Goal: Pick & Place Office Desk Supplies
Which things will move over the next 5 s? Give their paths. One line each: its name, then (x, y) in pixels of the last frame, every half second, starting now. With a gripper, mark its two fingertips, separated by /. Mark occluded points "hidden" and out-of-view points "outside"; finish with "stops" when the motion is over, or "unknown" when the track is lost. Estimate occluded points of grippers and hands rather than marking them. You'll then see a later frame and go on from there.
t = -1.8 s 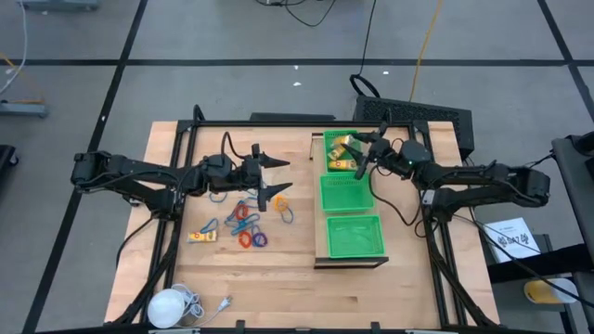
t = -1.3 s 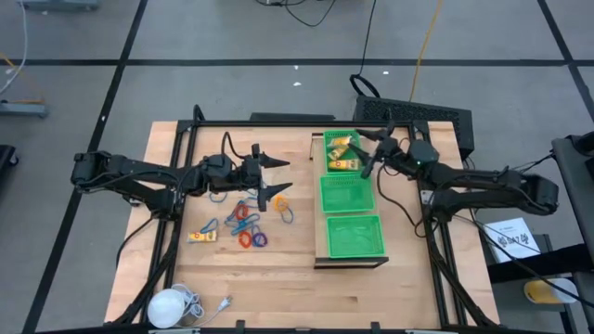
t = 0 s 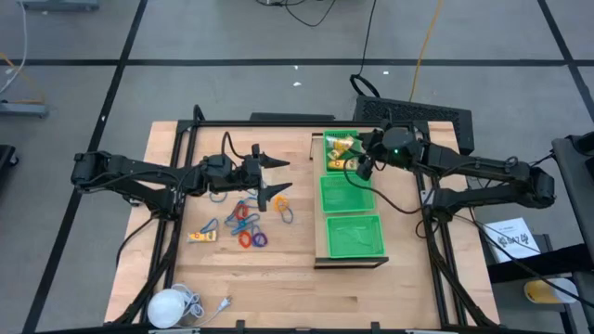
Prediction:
yellow glue tube with white cap: (201, 237) (201, 237) (201, 237) (201, 237) (201, 237) (201, 237) (201, 237) hidden (214, 238) (220, 238) (228, 238)
robot's left gripper: (289, 164)/(292, 184) (289, 165)/(292, 184) (289, 165)/(292, 185) (289, 165)/(292, 185) (288, 170)/(291, 189) (245, 200)/(250, 215) (197, 223)/(206, 237) (193, 229)/(200, 244) (217, 235)/(223, 249) (217, 236)/(223, 251) (227, 240)/(231, 248)

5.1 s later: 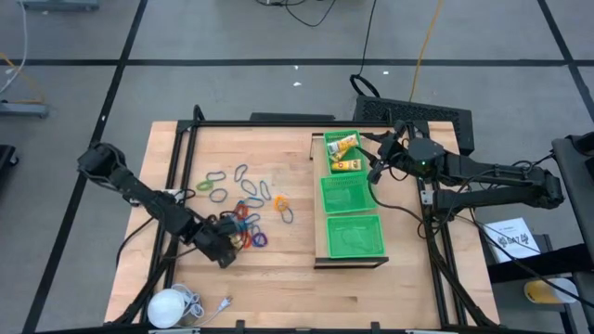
yellow glue tube with white cap: (229, 238) (259, 220) (275, 178) (293, 170) (294, 159) (295, 158) (295, 158) (295, 158) (303, 156) (325, 150) (339, 159)
robot's left gripper: (233, 243)/(236, 250) (269, 217)/(269, 224) (286, 170)/(287, 178) (302, 165)/(304, 173) (300, 158)/(302, 164) (302, 156)/(304, 162) (302, 157)/(304, 162) (301, 157)/(303, 163) (299, 158)/(304, 171) (284, 148)/(295, 165) (289, 150)/(299, 166)
robot's right gripper: (357, 147)/(363, 137) (352, 153)/(357, 142) (325, 169)/(327, 156) (312, 177)/(313, 158) (307, 169)/(311, 153) (305, 167)/(309, 152) (298, 167)/(302, 152) (299, 163)/(301, 156) (300, 160)/(301, 155) (331, 156)/(333, 151) (354, 165)/(356, 162)

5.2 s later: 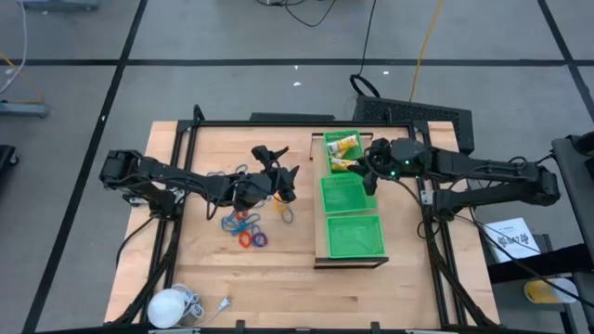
robot's left gripper: (289, 149)/(299, 166) (289, 150)/(298, 166) (289, 150)/(298, 167) (289, 150)/(298, 167) (289, 155)/(298, 172) (255, 154)/(268, 166) (218, 189)/(231, 198) (215, 199)/(228, 207) (218, 203)/(228, 210) (223, 202)/(224, 203) (230, 192)/(230, 192)
robot's right gripper: (349, 167)/(351, 163) (346, 168)/(349, 162) (347, 166)/(351, 156) (351, 156)/(355, 147) (357, 152)/(362, 142) (373, 149)/(378, 140) (369, 151)/(373, 142) stops

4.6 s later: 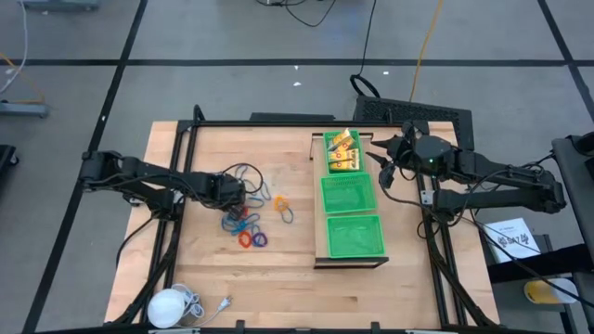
blue elastic band: hidden hidden hidden hidden hidden hidden hidden hidden (278, 167) (294, 169) (311, 168)
robot's left gripper: (223, 201)/(223, 201) (233, 190)/(233, 190) (247, 180)/(248, 181) (221, 190)/(229, 195) (220, 192)/(228, 195) (225, 194)/(226, 194) (234, 180)/(234, 180) (250, 167)/(250, 167) (279, 159)/(279, 159) (294, 163)/(294, 163) (310, 162)/(310, 162)
robot's right gripper: (368, 152)/(371, 144) (368, 152)/(371, 144) (368, 152)/(371, 144) (368, 152)/(371, 144) (368, 152)/(371, 144) (368, 152)/(371, 144) (368, 152)/(371, 144) (365, 151)/(368, 143) (341, 157)/(343, 148) (319, 171)/(319, 156) (311, 178)/(311, 165)

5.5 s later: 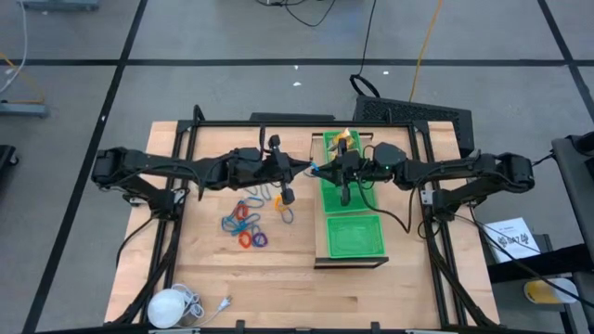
blue elastic band: (312, 170) (328, 169) (336, 185) (345, 201) (344, 199) (343, 196) stops
robot's left gripper: (311, 164)/(311, 164) (297, 155)/(303, 172) (291, 153)/(299, 174) (292, 153)/(300, 173) (292, 153)/(300, 173) (292, 153)/(300, 173) (292, 153)/(300, 174) (294, 152)/(303, 172) (239, 180)/(249, 195) (218, 204)/(227, 218) (220, 207)/(225, 220)
robot's right gripper: (312, 172)/(312, 171) (329, 175)/(329, 175) (346, 192)/(346, 192) (348, 200)/(346, 190) (353, 193)/(351, 179) (361, 186)/(360, 172) (364, 179)/(365, 165) stops

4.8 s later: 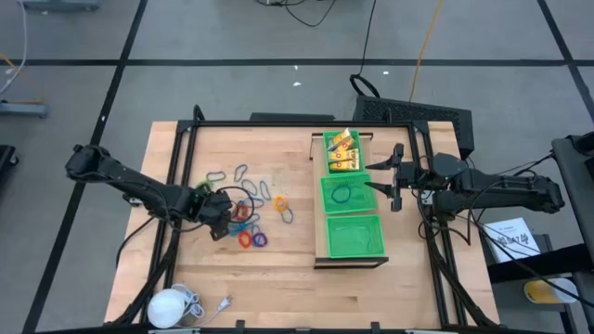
blue elastic band: (229, 223) (229, 223) (229, 223) (233, 219) (251, 200) (277, 193) (306, 195) (336, 197) stops
robot's left gripper: (219, 205)/(225, 219) (223, 208)/(228, 220) (224, 211)/(227, 217) (228, 214)/(228, 215) (245, 199)/(245, 199) (290, 175)/(290, 176) (324, 182)/(324, 183) (340, 184)/(340, 185) stops
robot's right gripper: (365, 182)/(366, 168) (365, 182)/(365, 169) (365, 182)/(365, 169) (365, 182)/(365, 169) (364, 181)/(365, 168) (347, 182)/(348, 169) (334, 195)/(333, 177) (335, 203)/(330, 182) (339, 212)/(330, 191) (336, 203)/(330, 183) (342, 202)/(335, 182)

